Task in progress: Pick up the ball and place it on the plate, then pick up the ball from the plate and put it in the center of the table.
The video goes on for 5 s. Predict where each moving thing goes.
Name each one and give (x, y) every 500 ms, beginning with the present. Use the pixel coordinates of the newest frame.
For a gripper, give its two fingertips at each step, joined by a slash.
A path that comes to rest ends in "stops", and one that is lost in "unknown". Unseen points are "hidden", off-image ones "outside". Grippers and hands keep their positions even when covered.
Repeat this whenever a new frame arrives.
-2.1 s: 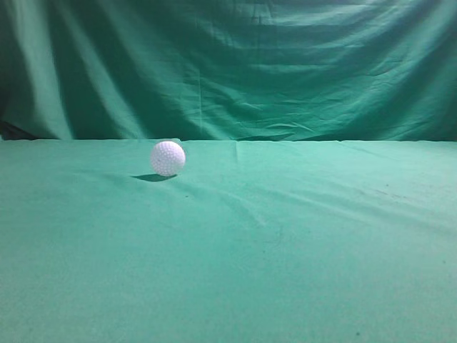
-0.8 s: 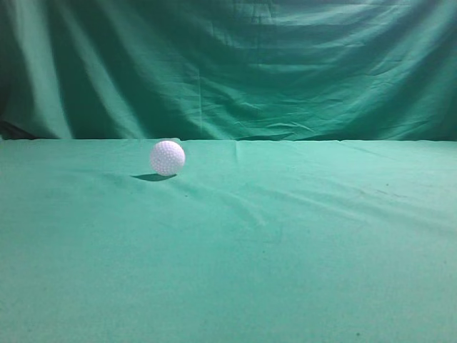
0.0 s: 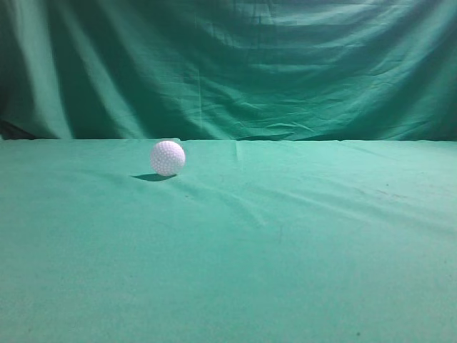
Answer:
white dimpled ball: (167, 159) (167, 159) (167, 159) (167, 159) (167, 156) (173, 136) (160, 66) (63, 30) hidden hidden hidden
left gripper: outside outside (120, 86)/(133, 82) (133, 131)/(184, 129) (152, 159)/(195, 160) (161, 146)/(193, 146) (149, 81)/(182, 76) (51, 46)/(89, 45) outside outside outside

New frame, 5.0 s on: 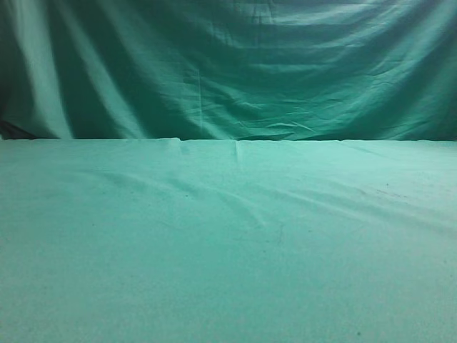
white dimpled ball: hidden hidden (0, 182) (113, 191) (220, 186) (259, 179) (268, 178) (268, 178) (268, 178) (266, 172) (263, 160)
right gripper: outside outside outside outside outside outside outside (373, 17)/(396, 26) (307, 80)/(356, 88) (251, 147)/(310, 149) (252, 171)/(290, 166)

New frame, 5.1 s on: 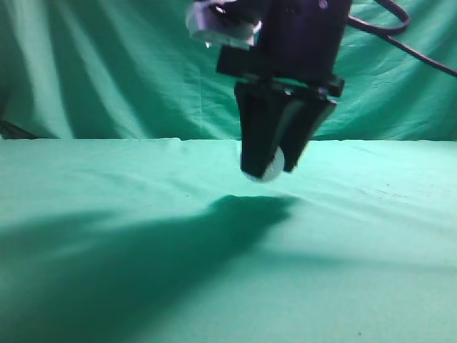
white dimpled ball: (262, 159) (192, 115) (142, 151) (142, 159) stops
right gripper: (253, 174)/(287, 169) (179, 125)/(213, 125) (124, 163)/(165, 160) (114, 174)/(170, 166) outside outside outside outside outside outside outside

